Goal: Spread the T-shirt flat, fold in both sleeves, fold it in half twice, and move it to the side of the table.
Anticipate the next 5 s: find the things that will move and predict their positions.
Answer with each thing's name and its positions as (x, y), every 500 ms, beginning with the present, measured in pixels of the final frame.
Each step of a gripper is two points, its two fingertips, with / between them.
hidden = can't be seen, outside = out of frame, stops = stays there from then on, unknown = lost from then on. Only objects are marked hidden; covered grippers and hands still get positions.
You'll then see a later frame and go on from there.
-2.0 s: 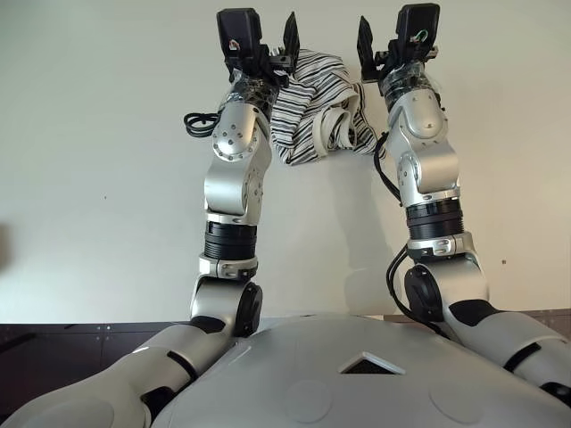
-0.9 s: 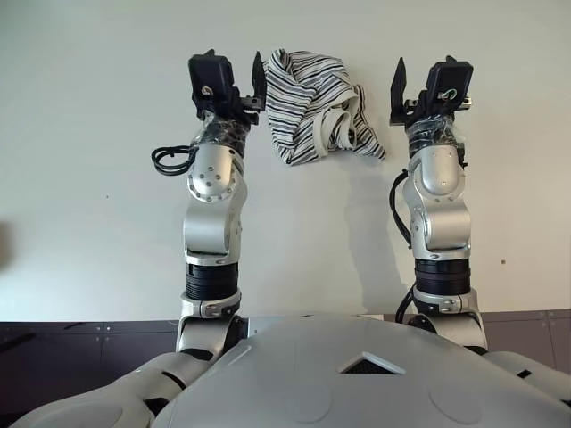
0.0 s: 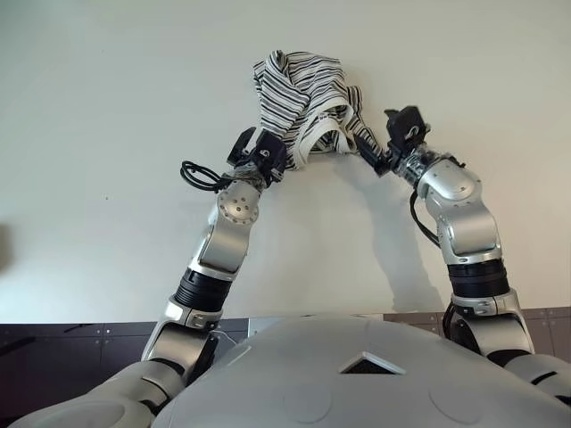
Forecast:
black and white striped T-shirt: (310, 112) (309, 141) (314, 157) (320, 150) (322, 136) (321, 134) (320, 135) (318, 138) (316, 144) (320, 145) (327, 144)
left gripper: (253, 128)/(285, 145) (195, 154)/(226, 159) (192, 168)/(222, 169) (223, 141)/(256, 152) (225, 124)/(257, 147) (222, 130)/(255, 155) (219, 142)/(253, 164) (211, 146)/(245, 164) (194, 140)/(229, 150) (198, 140)/(233, 151) (217, 144)/(249, 162)
right gripper: (355, 136)/(385, 111) (402, 143)/(433, 123) (403, 125)/(438, 105) (353, 161)/(377, 133) (382, 111)/(408, 90) (380, 123)/(407, 101) (367, 158)/(392, 132) (360, 178)/(384, 150) (360, 176)/(386, 152) (370, 172)/(396, 146) (388, 166)/(412, 135)

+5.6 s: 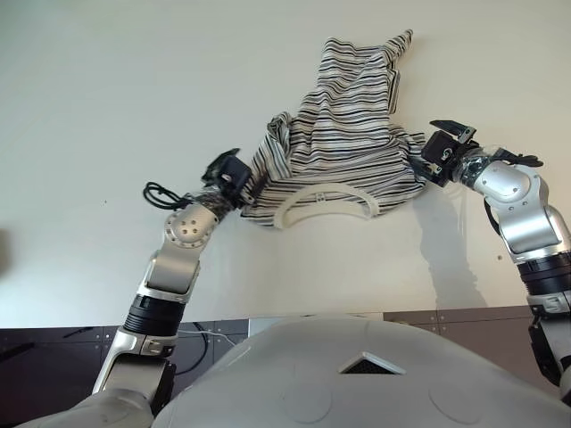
black and white striped T-shirt: (336, 143) (332, 141) (328, 139) (328, 137) (332, 140) (332, 140) (332, 140) (330, 121) (322, 40) (328, 23) (327, 18)
left gripper: (239, 149)/(268, 176) (225, 155)/(257, 176) (212, 160)/(246, 176) (179, 161)/(214, 158) (206, 170)/(232, 183) (247, 188)/(258, 216) (254, 185)/(260, 207) (241, 146)/(245, 155) (172, 0)/(182, 0) outside outside
right gripper: (409, 159)/(430, 122) (407, 158)/(430, 124) (405, 158)/(430, 125) (402, 151)/(431, 119) (415, 172)/(438, 139) (435, 205)/(442, 175) (423, 192)/(424, 171) (433, 148)/(433, 141) (473, 0)/(482, 0) outside outside

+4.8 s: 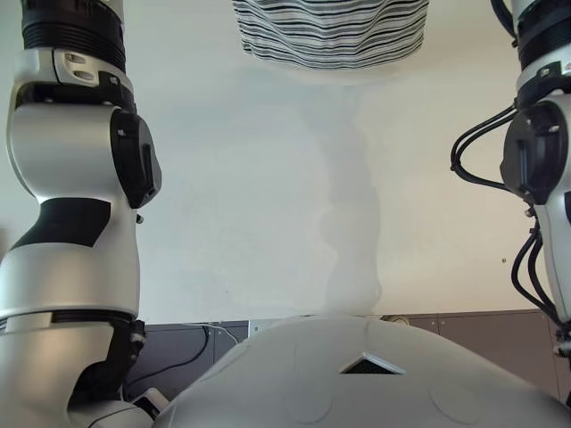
black and white striped T-shirt: (331, 13) (321, 25) (319, 201) (319, 199) (319, 198) (319, 197) (317, 186) (317, 175) (322, 166) stops
left gripper: outside (98, 0)/(109, 0) (257, 292)/(254, 304) (254, 267)/(258, 279) (250, 243)/(263, 254) (247, 218)/(267, 229) (203, 153)/(228, 160) (221, 120)/(244, 129) (248, 107)/(266, 116) (162, 106)/(185, 122) (176, 178)/(184, 196)
right gripper: outside outside (413, 283)/(408, 271) (416, 249)/(420, 235) (420, 216)/(432, 199) (423, 183)/(443, 163) (433, 124)/(459, 102) (397, 111)/(419, 90) (376, 109)/(395, 90) (398, 121)/(423, 105) (422, 117)/(453, 106)

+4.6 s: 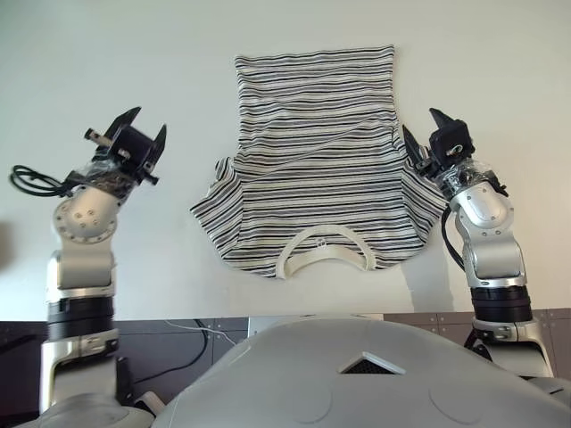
left gripper: (140, 107)/(165, 124) (185, 196)/(189, 214) (206, 193)/(205, 210) (208, 198)/(207, 205) (225, 181)/(223, 188) (274, 200)/(274, 208) (238, 145)/(250, 163) (240, 131)/(253, 151) (256, 131)/(269, 151) (272, 132)/(285, 152) (263, 135)/(277, 154)
right gripper: (402, 125)/(430, 109) (427, 115)/(459, 105) (429, 112)/(459, 102) (429, 119)/(459, 111) (429, 131)/(458, 124) (436, 123)/(466, 113) (499, 138)/(532, 126) (494, 159)/(519, 144) (469, 180)/(482, 163) (443, 202)/(445, 181) (443, 188)/(441, 180)

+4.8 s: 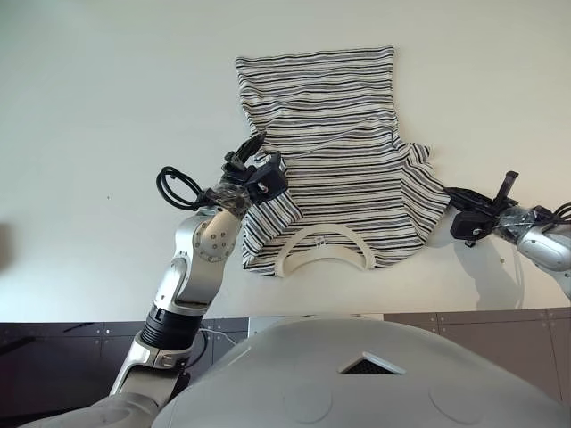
black and white striped T-shirt: (330, 162) (330, 161) (324, 160) (324, 160) (324, 160) (324, 162) (325, 189) (328, 141) (332, 120) (335, 112) (333, 110)
left gripper: (266, 132)/(279, 152) (260, 139)/(274, 158) (255, 129)/(268, 149) (212, 187)/(217, 211) (253, 227)/(251, 258) (263, 246)/(260, 261) (258, 276)/(256, 284) (247, 121)/(250, 130) (253, 80)/(258, 88) (258, 76)/(264, 84) (244, 65)/(255, 72)
right gripper: (445, 195)/(443, 188) (441, 177)/(438, 169) (377, 205)/(373, 196) (419, 200)/(430, 177) (411, 247)/(404, 219) (410, 240)/(405, 230) (407, 272)/(403, 265) (416, 124)/(420, 114) (405, 80)/(412, 70) (394, 75)/(403, 65) (403, 84)/(411, 68)

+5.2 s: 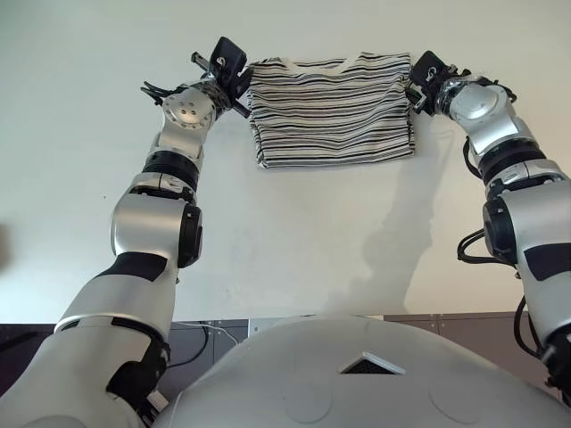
black and white striped T-shirt: (332, 111) (305, 139) (300, 149) (322, 189) (330, 229) (323, 219) (306, 190) (306, 187) (315, 192) stops
left gripper: (240, 62)/(253, 68) (169, 45)/(185, 52) (177, 65)/(194, 71) (187, 89)/(203, 95) (216, 129)/(229, 137) (295, 160)/(300, 173) (266, 127)/(275, 138) (228, 119)/(239, 132) (239, 233)/(242, 248) (249, 236)/(248, 253) (260, 238)/(255, 258)
right gripper: (405, 89)/(411, 70) (379, 160)/(385, 134) (372, 169)/(381, 144) (388, 239)/(388, 212) (368, 249)/(367, 221) (355, 198)/(364, 172) (348, 201)/(357, 179) (355, 226)/(362, 204) (396, 247)/(399, 226) (381, 252)/(380, 236) (367, 258)/(362, 246)

